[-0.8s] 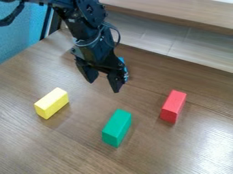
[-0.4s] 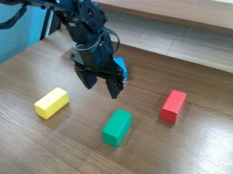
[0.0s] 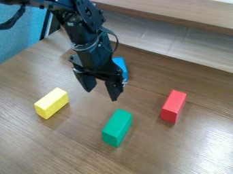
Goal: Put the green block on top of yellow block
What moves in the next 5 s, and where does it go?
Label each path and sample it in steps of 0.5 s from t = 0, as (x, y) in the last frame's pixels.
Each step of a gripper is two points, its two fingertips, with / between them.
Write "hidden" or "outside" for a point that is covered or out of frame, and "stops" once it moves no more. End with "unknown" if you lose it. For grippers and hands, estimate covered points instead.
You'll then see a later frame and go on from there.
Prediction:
green block: (117, 128) (115, 127) (113, 126) (111, 125) (99, 116) (74, 106) (59, 97) (49, 88) (43, 86) (40, 89) (42, 91)
black robot gripper: (88, 92)/(114, 101) (92, 104)/(115, 113) (95, 116)/(117, 125) (98, 128)/(118, 137) (86, 120)/(107, 129) (60, 110)/(82, 118) (46, 101)/(67, 108) (36, 93)/(57, 99) (30, 91)/(51, 98) (26, 95)/(47, 101) (27, 96)/(51, 103)

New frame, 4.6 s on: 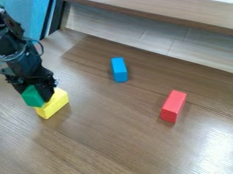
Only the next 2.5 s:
green block: (40, 90) (42, 92) (45, 93) stops
black robot gripper: (25, 96)/(47, 102) (28, 97)/(52, 103) (30, 98)/(57, 104) (38, 90)/(65, 95) (49, 76)/(75, 81) (57, 65)/(83, 70)

